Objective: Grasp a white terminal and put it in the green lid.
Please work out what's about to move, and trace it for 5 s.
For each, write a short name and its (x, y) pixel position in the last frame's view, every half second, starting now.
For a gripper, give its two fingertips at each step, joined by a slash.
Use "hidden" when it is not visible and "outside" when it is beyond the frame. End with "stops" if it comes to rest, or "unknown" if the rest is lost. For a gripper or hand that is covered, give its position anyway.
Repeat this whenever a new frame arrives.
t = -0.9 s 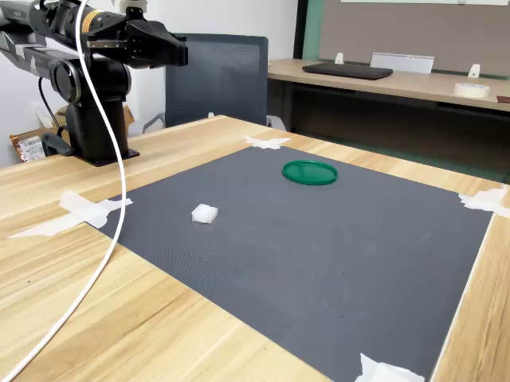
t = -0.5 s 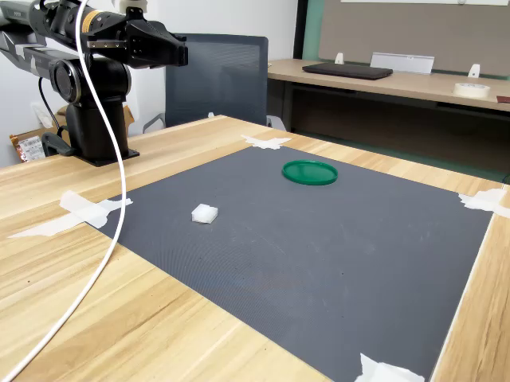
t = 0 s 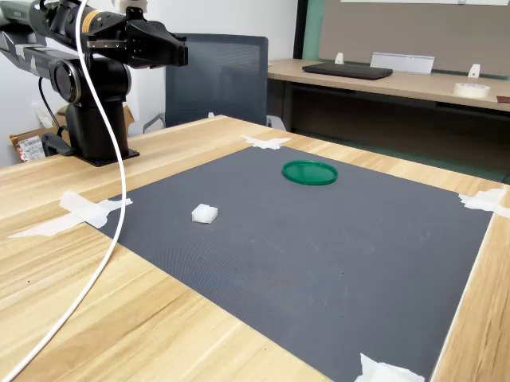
black robot gripper: (186, 56)/(184, 55) (196, 51)/(194, 49) (233, 18)/(231, 17) (260, 68)/(258, 67) (259, 115)/(257, 113) (215, 156)/(213, 154) (201, 187)/(192, 178) (202, 207)/(187, 192) (213, 214)/(196, 198) (214, 222)/(196, 206) (206, 226)/(193, 211)

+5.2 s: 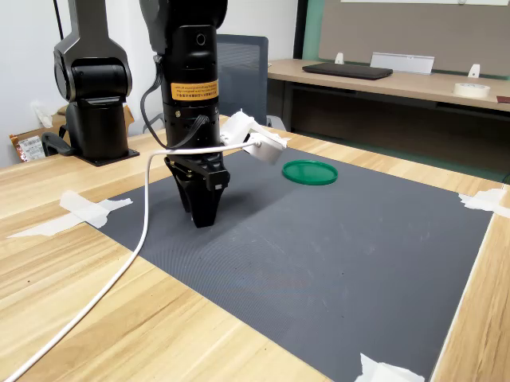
white terminal block: hidden (209, 203) (242, 159) (264, 160) (287, 160) (305, 162) stops
black robot gripper: (205, 225)/(194, 212) (210, 214)/(198, 201) (245, 169)/(233, 159) (268, 168)/(255, 159) (292, 168)/(277, 160) (312, 168)/(294, 160) (323, 160)/(301, 150) (345, 121)/(322, 114) (294, 90)/(275, 85) (249, 64)/(233, 61) (225, 59)/(213, 57)

